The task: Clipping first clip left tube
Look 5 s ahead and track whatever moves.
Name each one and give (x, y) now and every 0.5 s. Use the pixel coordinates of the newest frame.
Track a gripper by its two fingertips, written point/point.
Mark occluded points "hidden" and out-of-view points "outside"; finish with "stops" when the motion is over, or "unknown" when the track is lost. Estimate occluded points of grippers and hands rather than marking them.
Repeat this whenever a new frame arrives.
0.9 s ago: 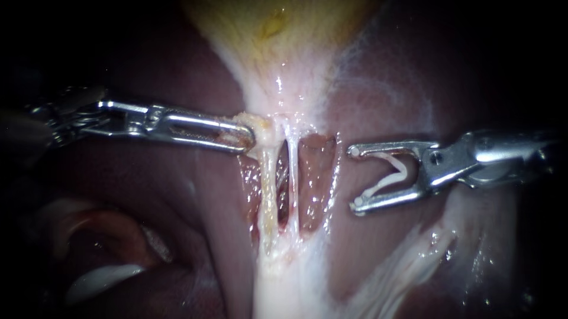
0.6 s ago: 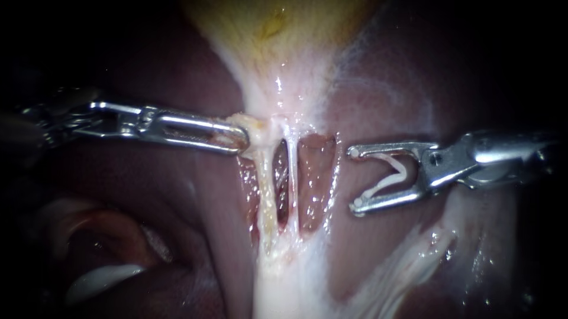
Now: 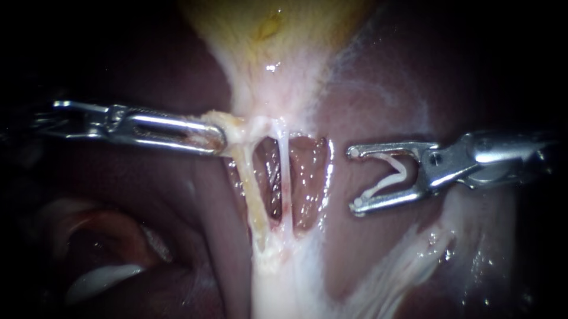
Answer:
white surgical clip: (384, 175) (374, 179) (347, 188) (320, 195) (300, 202) (282, 211) (267, 219) (254, 225) (245, 230) stops
right gripper: (348, 151)/(351, 209) (338, 154)/(342, 212) (312, 164)/(314, 221) (286, 173)/(287, 228) (270, 181)/(268, 233) (255, 191)/(251, 240) (239, 200)/(235, 249) (225, 208)/(223, 256) (217, 218)/(216, 259) (216, 229)/(215, 257) (220, 237)/(220, 249)

